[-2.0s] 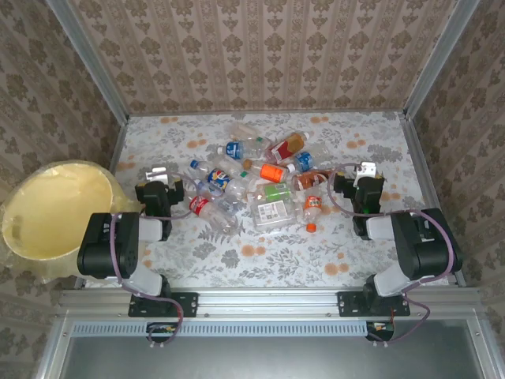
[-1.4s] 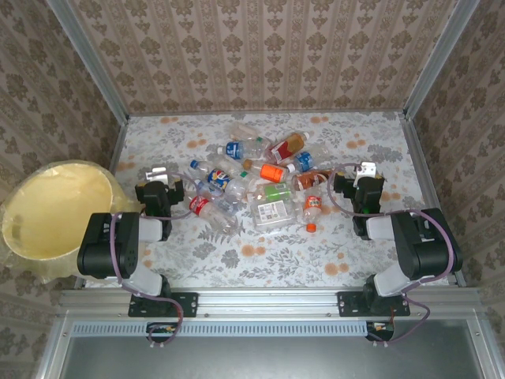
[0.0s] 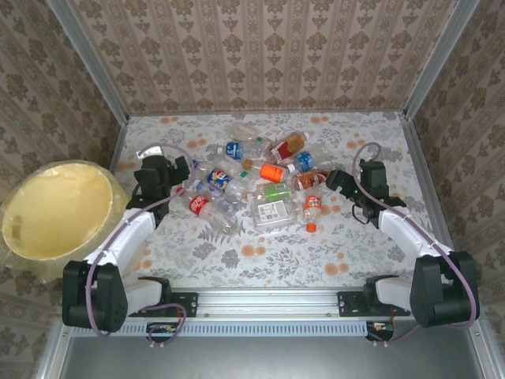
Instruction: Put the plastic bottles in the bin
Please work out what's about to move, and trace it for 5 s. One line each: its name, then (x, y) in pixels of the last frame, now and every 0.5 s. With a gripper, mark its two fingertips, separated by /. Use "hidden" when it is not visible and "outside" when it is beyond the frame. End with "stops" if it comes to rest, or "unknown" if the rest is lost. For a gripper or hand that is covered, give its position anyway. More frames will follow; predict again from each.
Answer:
clear bottle with orange cap: (312, 208) (313, 209) (315, 210) (311, 203) (296, 189) (279, 183) (272, 181) (254, 179) (244, 181) (222, 163) (157, 137)
brown coffee bottle: (314, 179) (314, 179) (314, 180) (316, 183) (321, 185) (332, 190) (349, 199) (361, 207) (377, 208) (373, 208) (369, 207)
robot's left gripper: (149, 169)/(177, 160) (162, 177)/(187, 164) (170, 183)/(193, 171) (207, 181)/(230, 175) (250, 179)/(270, 180) (263, 175)/(281, 177) (270, 174)/(280, 174) (250, 171)/(262, 170) (243, 174)/(255, 172) (219, 153)/(233, 152) (148, 118)/(169, 118)
robot's right gripper: (332, 177)/(355, 189) (315, 197)/(332, 208) (306, 210)/(322, 218) (316, 209)/(328, 213) (294, 191)/(304, 192) (267, 191)/(275, 188) (259, 193)/(269, 186) (303, 178)/(327, 176) (366, 198)/(391, 213) (360, 204)/(381, 216) (362, 204)/(377, 213)

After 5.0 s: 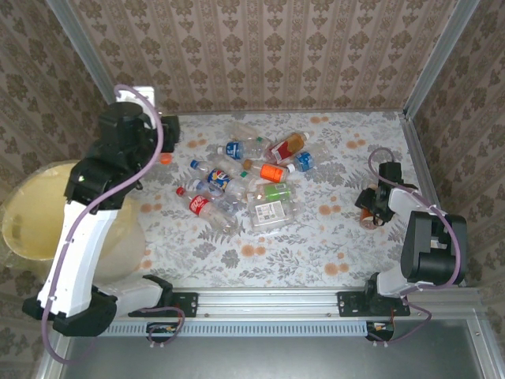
clear bottle with orange cap: (157, 137) (129, 152) (102, 168) (109, 177) (118, 182) hidden hidden hidden hidden hidden hidden
brown coffee bottle: (369, 207) (368, 206) (367, 205) (365, 204) (360, 199) (344, 186) (320, 172) (301, 168) (289, 165) (279, 164) (270, 164)
yellow lined bin: (69, 221) (73, 220) (76, 219) (84, 215) (89, 212) stops
robot's left gripper: (150, 118)/(171, 118) (60, 157)/(83, 151) (81, 179)/(96, 167) (96, 166)/(109, 152) (95, 171)/(114, 150) (79, 171)/(105, 146) (159, 130)/(187, 125) (254, 140)/(273, 147) (275, 145)/(293, 153) (283, 150)/(292, 152) (274, 148)/(282, 149)
robot's right gripper: (362, 204)/(377, 213) (361, 204)/(375, 211) (360, 204)/(374, 210) (359, 204)/(373, 210) (354, 199)/(368, 204) (338, 186)/(352, 189) (313, 171)/(324, 171) (289, 175)/(298, 169) (273, 178)/(281, 171) (273, 174)/(282, 168) (270, 184)/(287, 170)

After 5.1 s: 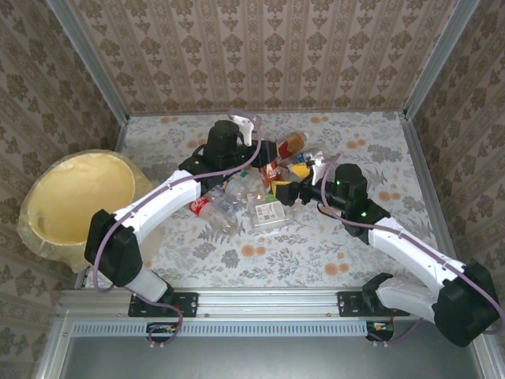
brown coffee bottle: (268, 164) (247, 160) (215, 155) hidden hidden (123, 204) hidden hidden hidden hidden hidden
square clear bottle with white label: (273, 212) (273, 212) (273, 212) (273, 212) (273, 212) (273, 212) (273, 212) (273, 212) (273, 212) (272, 218) (271, 227)
robot's left gripper: (268, 146)/(277, 147) (248, 141)/(258, 141) (207, 129)/(220, 129) (141, 119)/(158, 119) (70, 157)/(87, 152) (77, 190)/(93, 181) (86, 179)/(105, 169) (113, 155)/(142, 145) (136, 142)/(168, 136) (140, 141)/(172, 135) (147, 139)/(177, 133)
robot's right gripper: (273, 183)/(291, 169) (291, 166)/(317, 159) (298, 166)/(325, 164) (303, 167)/(329, 167) (310, 168)/(337, 170) (309, 169)/(336, 171) (311, 173)/(337, 176) (298, 181)/(323, 180) (271, 196)/(291, 185) (260, 217)/(277, 202) (259, 241)/(276, 225)

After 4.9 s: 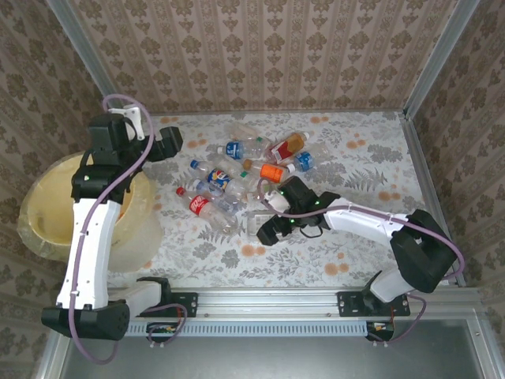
square clear bottle with white label: (271, 226) (271, 231) (270, 225) (267, 220) (265, 213) (264, 180) (260, 163) (249, 161) (244, 150) (166, 125) hidden
robot's left gripper: (145, 139)/(176, 133) (148, 140)/(179, 134) (144, 141)/(175, 135) (144, 144)/(175, 138) (148, 143)/(178, 137) (186, 147)/(211, 144) (235, 146)/(247, 163) (252, 157)/(250, 174) (249, 150)/(250, 162) (169, 123)/(185, 124) (69, 166)/(88, 158)
robot's right gripper: (260, 237)/(278, 221) (264, 236)/(276, 212) (274, 241)/(278, 214) (271, 238)/(273, 216) (267, 227)/(269, 212) (269, 197)/(277, 186) (267, 177)/(271, 167) (257, 178)/(256, 166) (257, 180)/(261, 154) (270, 159)/(291, 140) (270, 159)/(292, 141)

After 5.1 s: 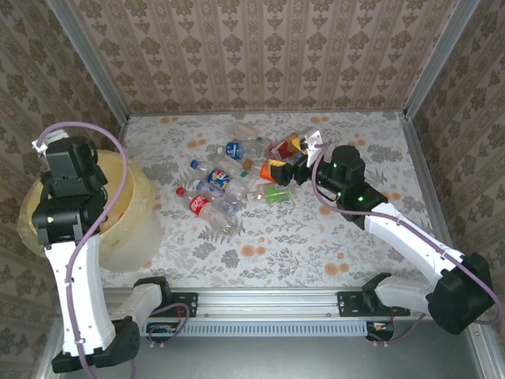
robot's left gripper: (58, 173)/(77, 165) (48, 211)/(64, 200) (50, 221)/(70, 207) (55, 206)/(81, 190) (83, 179)/(113, 163) (125, 152)/(153, 140) (149, 138)/(175, 130) (148, 136)/(174, 129) (152, 143)/(178, 136) (178, 143)/(200, 141) (219, 146)/(239, 147)
robot's right gripper: (270, 160)/(292, 142) (270, 164)/(293, 146) (269, 163)/(291, 145) (271, 161)/(295, 144) (275, 169)/(300, 155) (274, 187)/(293, 168) (273, 198)/(284, 176) (278, 213)/(282, 191) (282, 215)/(285, 201) (281, 213)/(287, 200) (283, 202)/(293, 190)

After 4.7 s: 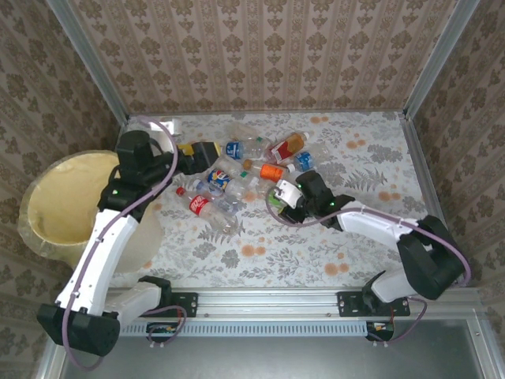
clear bottle with green label: (276, 198) (276, 186) (276, 175) (275, 163) (268, 160) (256, 155) (216, 142) (166, 133) hidden hidden (109, 215)
robot's left gripper: (197, 147)/(217, 146) (234, 151)/(254, 153) (255, 158)/(276, 161) (271, 161)/(287, 163) (271, 161)/(282, 162) (252, 154)/(264, 156) (209, 141)/(225, 143) (139, 138)/(160, 138) (80, 164)/(100, 160) (79, 207)/(96, 197) (77, 211)/(105, 194)
robot's right gripper: (281, 210)/(289, 197) (282, 193)/(293, 183) (275, 185)/(287, 178) (265, 179)/(276, 172) (260, 186)/(278, 173) (272, 181)/(295, 167) (285, 171)/(310, 165) (287, 170)/(312, 167) (286, 165)/(311, 162) (285, 158)/(310, 155) (287, 158)/(312, 155)

